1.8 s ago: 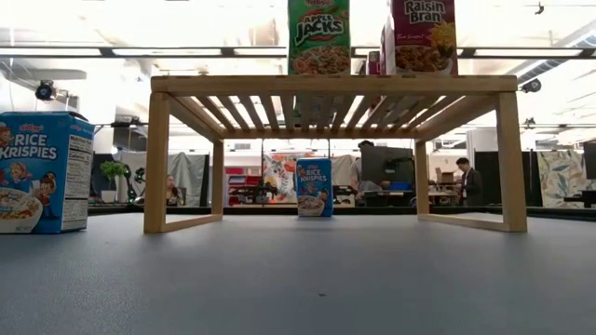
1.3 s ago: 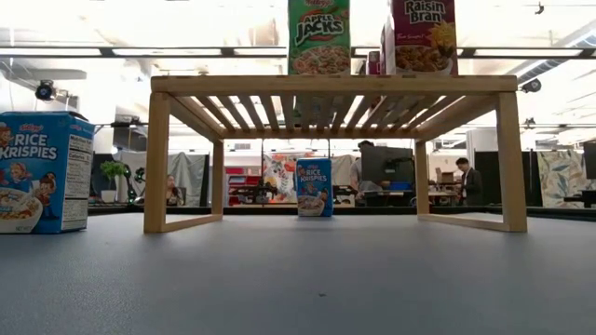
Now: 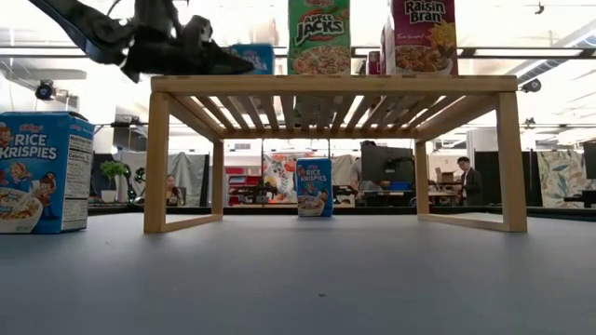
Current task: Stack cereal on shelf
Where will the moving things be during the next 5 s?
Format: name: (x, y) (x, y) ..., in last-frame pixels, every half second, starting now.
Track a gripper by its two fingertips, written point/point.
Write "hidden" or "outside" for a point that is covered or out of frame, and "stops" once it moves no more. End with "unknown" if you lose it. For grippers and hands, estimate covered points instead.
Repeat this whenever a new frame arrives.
robot's left gripper: (252, 71)/(251, 66) (254, 80)/(252, 75) (251, 83)/(248, 78) (250, 87)/(247, 80) (239, 83)/(233, 71) (219, 77)/(215, 61) (222, 80)/(223, 66) (229, 95)/(235, 83) (230, 97)/(236, 88) (234, 91)/(235, 86) (234, 85)/(231, 80)

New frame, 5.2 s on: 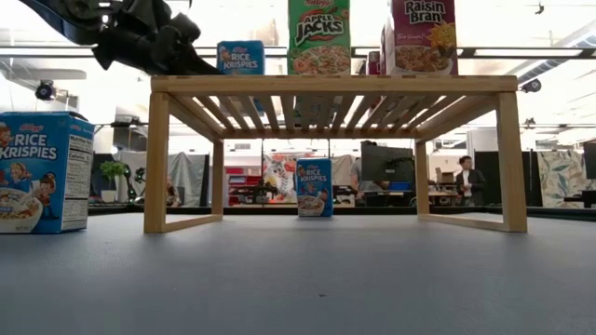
blue Rice Krispies box: (41, 172) (41, 172) (41, 172) (41, 172) (41, 172) (41, 172) (41, 172) (41, 172) (41, 172) (44, 157) (93, 91)
robot's left gripper: (231, 85)/(228, 80) (236, 94)/(232, 88) (236, 98)/(231, 90) (227, 104)/(221, 95) (193, 89)/(186, 77) (167, 24)/(149, 3) (137, 44)/(114, 19) (86, 92)/(57, 77) (62, 134)/(28, 123) (61, 132)/(40, 125) (92, 46)/(77, 33)

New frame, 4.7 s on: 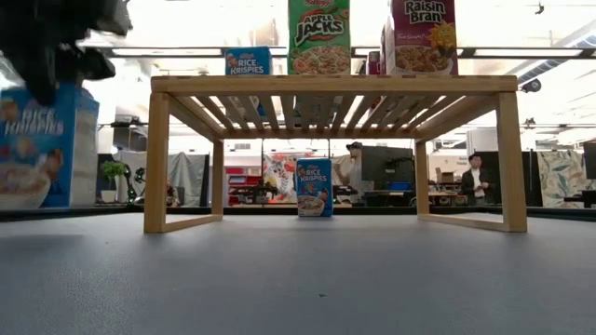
blue Rice Krispies box: (46, 146) (125, 54) (176, 26) (207, 39) (234, 53) (240, 61) stops
robot's left gripper: (67, 116)/(50, 108) (124, 1)/outside outside (222, 16)/(216, 6) (233, 36)/(229, 27) (242, 41)/(238, 30) (234, 31)/(227, 14) (212, 10)/outside outside (217, 9)/outside (229, 18)/(228, 4)
robot's right gripper: outside outside outside outside outside outside outside outside outside (372, 5)/(369, 15) (342, 53)/(342, 62)

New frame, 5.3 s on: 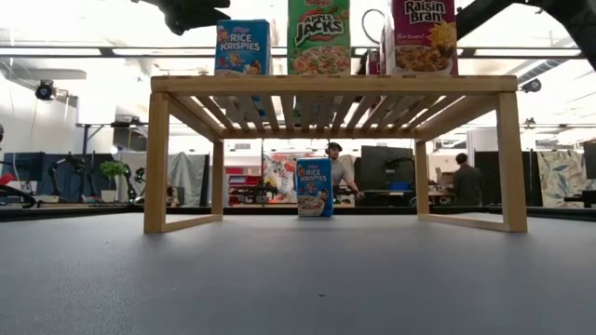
robot's left gripper: (229, 21)/(228, 7) (229, 21)/(227, 6) (229, 22)/(228, 7) (229, 22)/(228, 7) (230, 22)/(228, 7) (231, 26)/(230, 15) (221, 22)/(226, 15) (205, 11)/outside (205, 7)/outside (205, 16)/(215, 1) (203, 21)/(214, 6)
robot's right gripper: (340, 89)/(341, 97) (358, 125)/(357, 131) (364, 153)/(363, 156) (364, 168)/(363, 168) (358, 171)/(357, 171) (353, 159)/(352, 159) (348, 138)/(347, 139) (348, 112)/(348, 116) (333, 103)/(333, 109) (328, 139)/(327, 147) (325, 139)/(322, 150)

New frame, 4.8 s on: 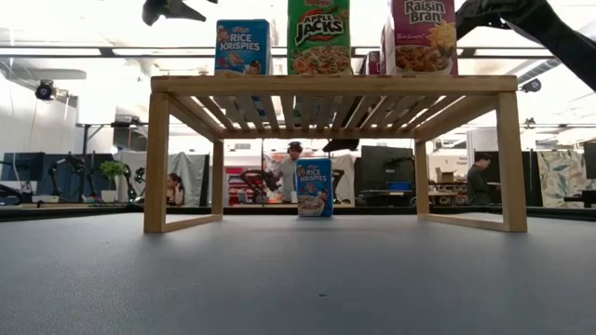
blue Rice Krispies box: (315, 187) (315, 187) (315, 187) (314, 187) (314, 162) (314, 121) (311, 78) (296, 38) (279, 16) (269, 9) (267, 9)
robot's left gripper: (205, 19)/(215, 3) (203, 22)/(214, 6) (202, 22)/(214, 6) (202, 22)/(214, 6) (203, 22)/(214, 6) (203, 22)/(214, 6) (204, 22)/(215, 7) (228, 14)/outside (240, 24)/outside (252, 19)/outside (260, 24)/outside
robot's right gripper: (325, 138)/(323, 149) (324, 146)/(320, 155) (325, 163)/(322, 171) (325, 169)/(324, 173) (321, 158)/(321, 161) (323, 116)/(324, 118) (319, 60)/(320, 65) (308, 21)/(307, 30) (297, 6)/(295, 17) outside/(288, 6) outside/(287, 6)

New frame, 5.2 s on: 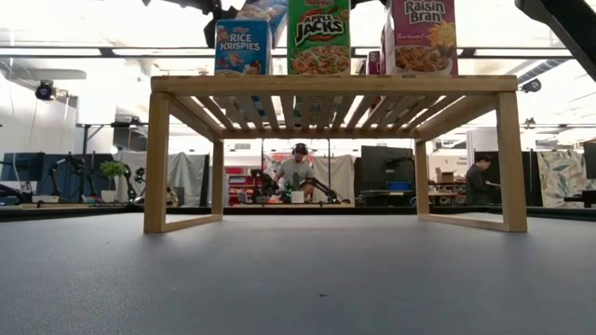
blue Rice Krispies box: (267, 9) (251, 2) hidden (212, 0) (219, 3) (228, 13) (231, 26) (216, 27) (219, 25) (227, 29) (234, 33)
robot's left gripper: (259, 18)/outside outside outside outside outside (229, 15)/outside (227, 25)/(223, 10) (210, 30)/(205, 15) (214, 29)/(210, 15) (223, 39)/(220, 25) (226, 43)/(223, 29)
robot's right gripper: outside/(287, 7) outside/(290, 7) outside outside outside outside outside stops

